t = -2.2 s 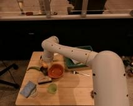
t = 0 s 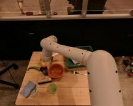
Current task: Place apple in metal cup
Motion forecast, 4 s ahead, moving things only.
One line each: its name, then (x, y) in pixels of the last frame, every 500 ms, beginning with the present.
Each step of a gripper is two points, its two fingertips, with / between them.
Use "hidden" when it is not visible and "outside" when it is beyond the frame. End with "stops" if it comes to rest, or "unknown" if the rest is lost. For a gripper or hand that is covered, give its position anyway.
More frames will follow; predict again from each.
small yellow-orange apple: (43, 63) (43, 63) (43, 63) (43, 64) (43, 66) (43, 66) (43, 66) (43, 67) (43, 68)
robot's right gripper: (44, 65)/(43, 65) (44, 66)/(43, 65) (44, 66)/(43, 65) (43, 66)/(42, 66) (43, 67)/(42, 67) (43, 68)/(41, 67) (46, 70)/(38, 65) (48, 71)/(37, 64) (48, 71)/(37, 64)

